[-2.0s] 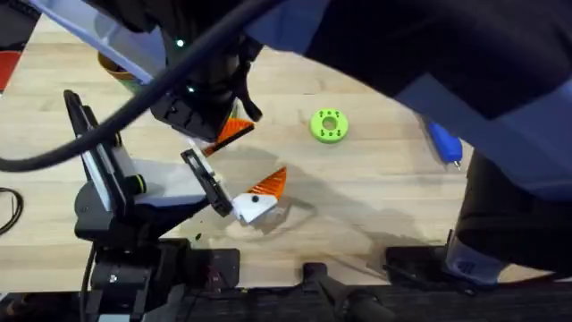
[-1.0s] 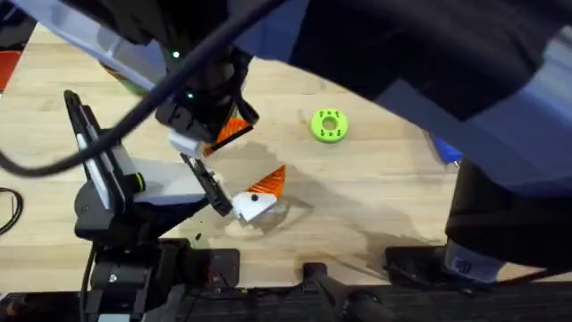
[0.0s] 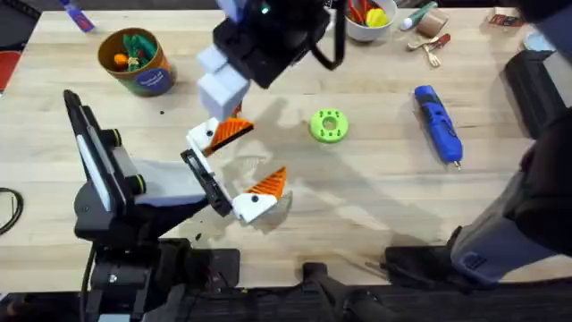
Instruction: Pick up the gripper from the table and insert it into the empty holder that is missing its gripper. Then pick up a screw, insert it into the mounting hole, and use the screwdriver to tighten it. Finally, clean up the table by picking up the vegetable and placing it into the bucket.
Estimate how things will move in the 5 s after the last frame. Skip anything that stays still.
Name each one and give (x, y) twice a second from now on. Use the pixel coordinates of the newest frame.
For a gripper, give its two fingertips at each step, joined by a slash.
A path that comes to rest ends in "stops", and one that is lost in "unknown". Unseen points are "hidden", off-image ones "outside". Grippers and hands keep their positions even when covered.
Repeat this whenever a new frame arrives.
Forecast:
blue electric screwdriver: (439, 125) (439, 125) (439, 125) (439, 125) (439, 125) (439, 125) (439, 125) (438, 125) (432, 123) (429, 78) (370, 68)
left gripper: (253, 125)/(285, 166) (253, 125)/(285, 166) (253, 125)/(285, 166) (255, 128)/(282, 163) (265, 138)/(272, 150) (268, 141)/(269, 145) stops
right gripper: (235, 115)/(282, 70) (296, 108)/(344, 65) (337, 117)/(390, 87) (373, 125)/(431, 107) (400, 115)/(462, 110) (424, 97)/(485, 102) (416, 110)/(469, 104) (407, 120)/(450, 113) (416, 115)/(444, 113) (414, 63)/(439, 61) (344, 40)/(371, 37)

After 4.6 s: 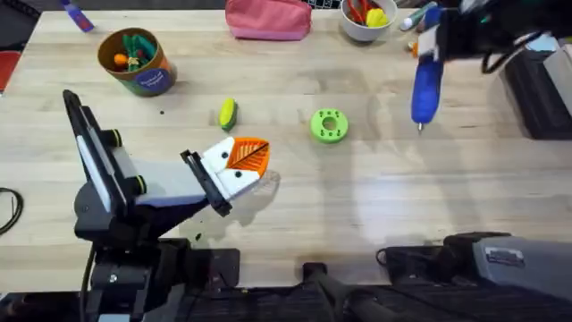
blue electric screwdriver: (429, 67) (355, 69) (281, 70) (207, 72) (191, 64) (188, 72) (174, 72) (170, 64) (173, 70) stops
right gripper: (413, 50)/(438, 48) (327, 37)/(354, 34) (241, 24)/(270, 19) (155, 11)/(186, 4) (148, 42)/(178, 16) (158, 77)/(179, 43) (151, 81)/(173, 48) (145, 76)/(167, 38) (151, 81)/(170, 45) stops

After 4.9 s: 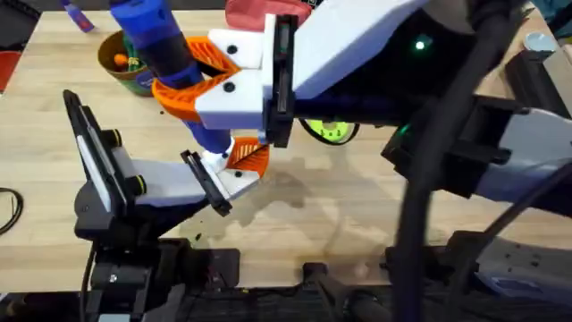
blue electric screwdriver: (173, 72) (174, 74) (175, 75) (170, 64) (162, 47) (231, 52) (357, 56) (391, 79) (403, 99) (401, 101) (398, 103)
left gripper: (268, 141)/(269, 145) (268, 141)/(269, 145) (268, 141)/(269, 145) (268, 141)/(269, 145) (268, 141)/(269, 145) (269, 141)/(270, 145) (268, 141)/(269, 145) (268, 141)/(269, 145) (266, 139)/(271, 147) (260, 131)/(278, 156) (254, 124)/(285, 164)
right gripper: (152, 83)/(171, 46) (153, 85)/(172, 48) (155, 87)/(173, 50) (127, 56)/(152, 32) (84, 8)/(120, 4) (174, 33)/(205, 6) (326, 59)/(345, 37) (366, 86)/(380, 67) (383, 102)/(397, 85) (384, 89)/(412, 68) (386, 76)/(427, 51)

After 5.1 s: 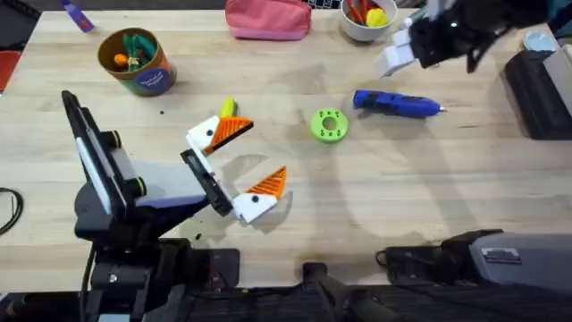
yellow and green toy corn: (229, 114) (229, 114) hidden (229, 114) (228, 114) (227, 115) (205, 98) (113, 36) (114, 41) (115, 46) (120, 44)
left gripper: (253, 123)/(286, 165) (205, 98)/(253, 123) (167, 61)/(228, 77) (165, 65)/(229, 91) (188, 91)/(233, 103) (216, 113)/(237, 119) (194, 94)/(215, 99) (100, 30)/(126, 31) (95, 38)/(131, 33) (90, 46)/(137, 35) (81, 52)/(138, 37)
right gripper: (386, 74)/(429, 49) (427, 55)/(492, 54) (428, 55)/(503, 65) (428, 55)/(503, 65) (428, 52)/(503, 63) stops

